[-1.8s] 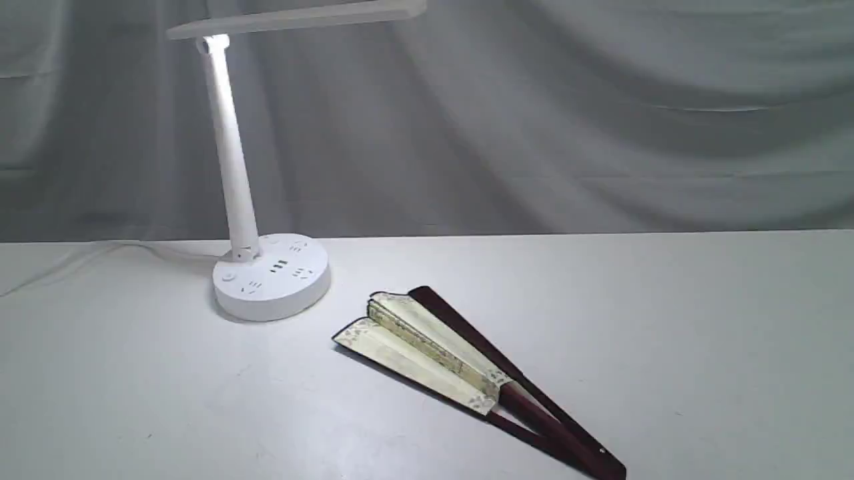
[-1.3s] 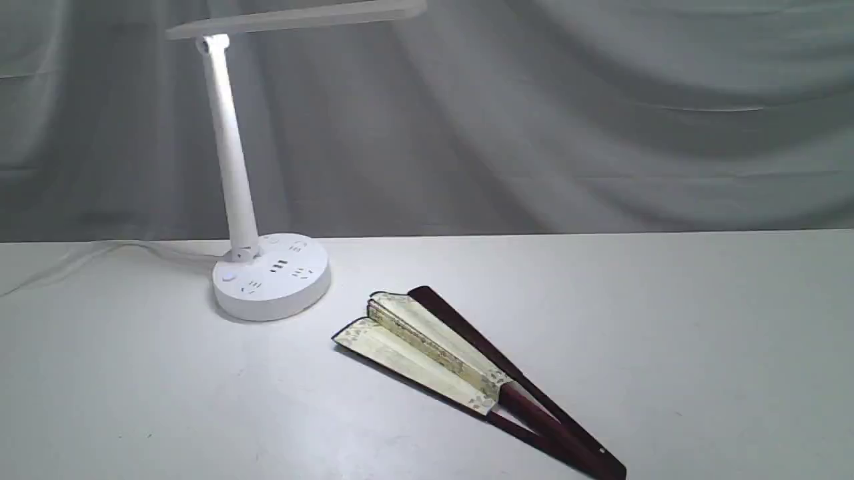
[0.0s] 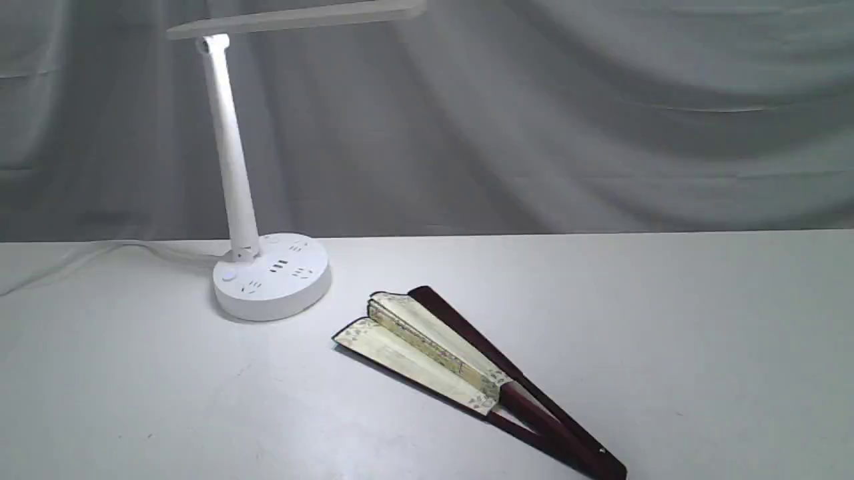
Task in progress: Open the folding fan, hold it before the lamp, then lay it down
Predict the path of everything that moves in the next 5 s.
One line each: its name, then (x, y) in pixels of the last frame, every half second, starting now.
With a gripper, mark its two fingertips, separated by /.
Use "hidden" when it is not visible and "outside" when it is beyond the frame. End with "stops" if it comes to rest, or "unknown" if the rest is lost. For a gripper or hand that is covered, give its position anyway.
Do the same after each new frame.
robot's left gripper: outside outside outside outside (47, 310)/(62, 308) (74, 374)/(88, 374) (153, 386)/(166, 389) (156, 374)/(168, 377) stops
robot's right gripper: outside outside (852, 225)/(852, 225) (828, 257)/(828, 257) (754, 313)/(754, 313) (693, 388)/(716, 384) (603, 358)/(628, 357) (557, 363)/(580, 366) (534, 336)/(555, 342) (521, 324)/(545, 334) (496, 329)/(521, 342)

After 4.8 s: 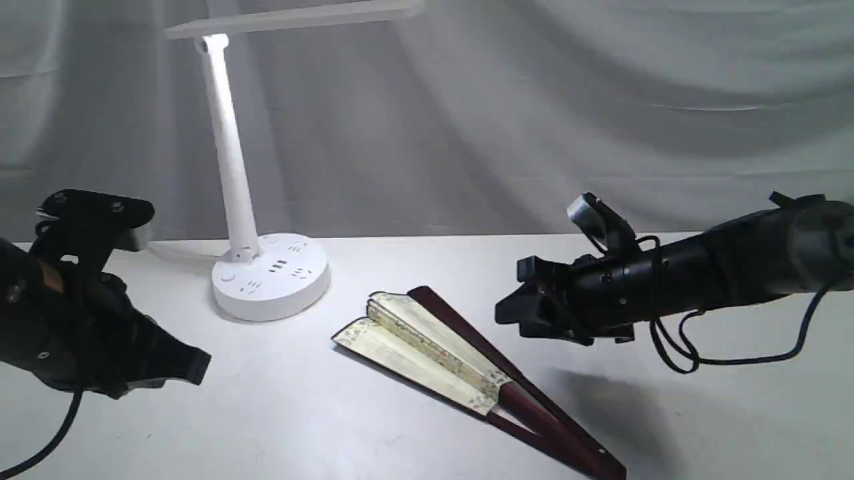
folding paper fan: (462, 372) (462, 372) (460, 372) (453, 360) (483, 315) (512, 301) (529, 293) (531, 307) (527, 308) stops
robot's left gripper: (157, 372)/(169, 375) (159, 368)/(171, 371) (159, 368)/(171, 371) (159, 368)/(171, 370) (159, 367)/(171, 370) (162, 321)/(174, 325) (185, 286)/(197, 289) (249, 304)/(259, 305) (338, 347)/(360, 324) (417, 345)/(424, 312) (461, 305)/(466, 272)
robot's right gripper: (496, 315)/(520, 329) (490, 355)/(514, 369) (478, 366)/(498, 378) (480, 367)/(484, 371) (512, 314)/(514, 319) (540, 281)/(543, 286) (559, 281)/(561, 287) (562, 293)/(564, 298) (559, 300)/(560, 305) (555, 294)/(557, 299) (555, 294)/(557, 299)

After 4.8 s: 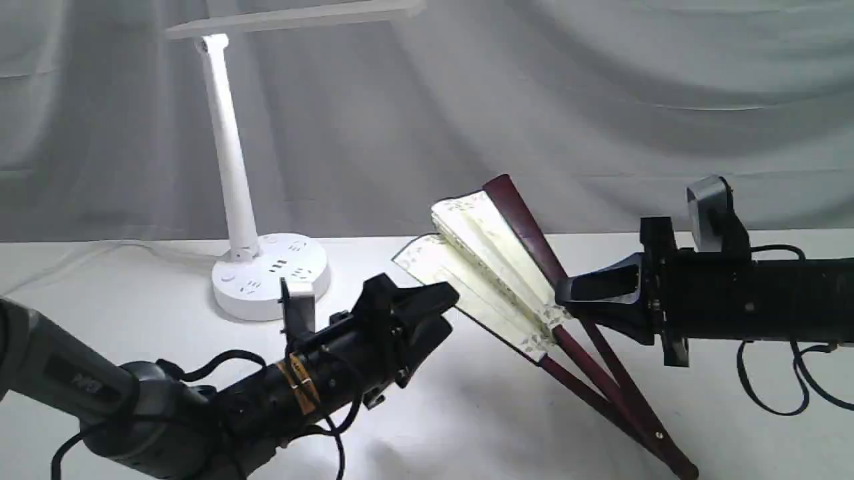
folding paper fan: (524, 303) (525, 300) (527, 300) (532, 305) (534, 308) (534, 308) (538, 304) (511, 307) (507, 308) (532, 294) (580, 264)
robot's left gripper: (452, 319)/(458, 286) (469, 279)/(473, 248) (470, 267)/(470, 265) (480, 275)/(480, 273) (485, 298)/(485, 297) (482, 290)/(482, 289) (471, 284)/(471, 268) (473, 283)/(473, 267) (477, 285)/(477, 275) (466, 266)/(466, 264) (452, 245)/(452, 244)
robot's right gripper: (555, 294)/(557, 299) (555, 297)/(557, 302) (555, 298)/(557, 303) (552, 290)/(560, 311) (552, 284)/(559, 304) (555, 286)/(557, 290) (556, 283)/(557, 287) (529, 285)/(530, 290) (519, 287)/(521, 291) (574, 262)/(575, 266) (682, 231)/(683, 236)

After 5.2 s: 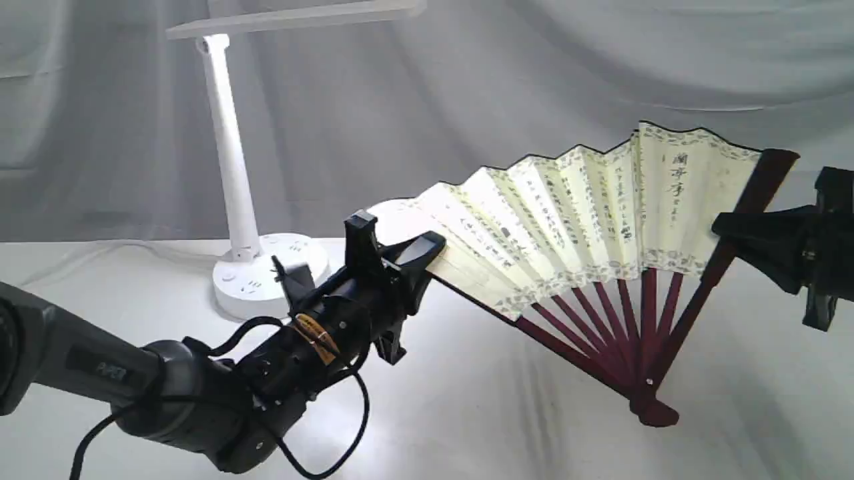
folding paper fan: (600, 251) (590, 257) (579, 268) (574, 268) (573, 253) (575, 259) (575, 258) (564, 254) (540, 247) (512, 235) (481, 201)
robot's left gripper: (441, 239)/(441, 238) (415, 265)/(415, 264) (398, 274)/(397, 272) (376, 263)/(375, 260) (367, 263)/(366, 260) (363, 280)/(362, 277) (362, 280)/(361, 278) (356, 281)/(356, 278) (335, 251)/(334, 248) (296, 239)/(295, 235) (263, 220)/(261, 216)
robot's right gripper: (714, 227)/(714, 233) (732, 246)/(732, 253) (732, 268)/(733, 275) (767, 296)/(767, 305) (788, 296)/(788, 304) (790, 297)/(789, 306) (790, 297)/(789, 306) (778, 296)/(778, 305) (767, 291)/(766, 301) (732, 282)/(731, 292) (694, 233)/(694, 243)

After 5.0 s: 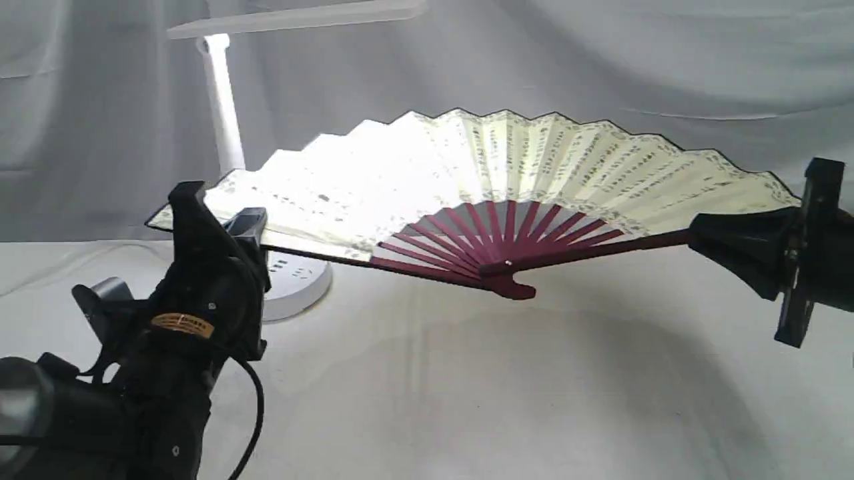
folding paper fan: (479, 197) (422, 163) (383, 136) (376, 119) (369, 102) (367, 99) (365, 98) (364, 97) (364, 97) (364, 97) (367, 108)
robot's left gripper: (259, 218)/(258, 214) (187, 185)/(185, 181) (137, 151)/(135, 147) (124, 142)/(122, 139) (114, 134)/(113, 131) (110, 135)/(109, 131) stops
robot's right gripper: (691, 230)/(690, 240) (625, 189)/(626, 199) (591, 161)/(591, 172) (604, 109)/(604, 121) stops

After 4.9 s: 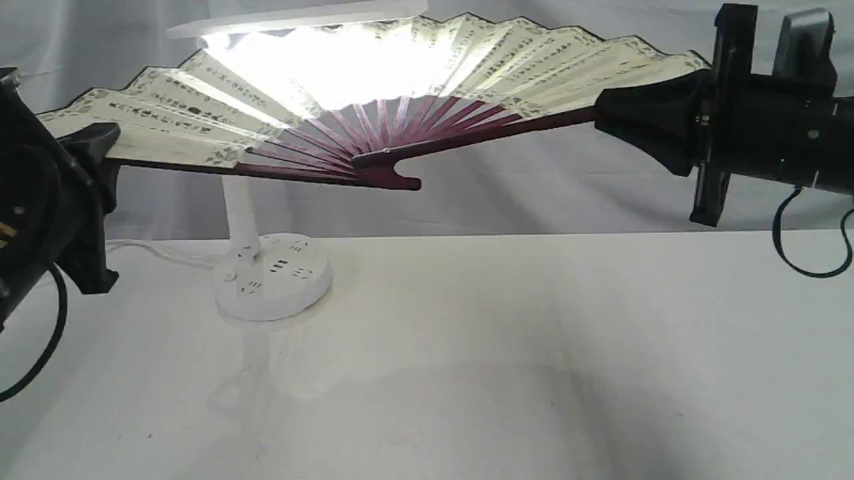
folding paper fan: (364, 96) (375, 141) (386, 186) (410, 248) (468, 276) (506, 308) (520, 316) (530, 323) (534, 326) stops
robot's left gripper: (107, 132)/(106, 130) (123, 166)/(122, 163) (144, 206)/(143, 203) (193, 266)/(193, 265) (281, 281)/(281, 279) (328, 314)/(328, 311) (325, 316)/(324, 294) (311, 328)/(316, 295) (264, 325)/(280, 284) (166, 307)/(210, 277) (51, 202)/(95, 196)
robot's right gripper: (603, 102)/(604, 114) (600, 124)/(601, 135) (605, 178)/(607, 189) (610, 246)/(613, 257) (669, 297)/(672, 307) (694, 342)/(696, 352) (697, 352)/(706, 375) (703, 346)/(720, 387) (718, 354)/(742, 393) (781, 379)/(826, 414) (829, 450)/outside

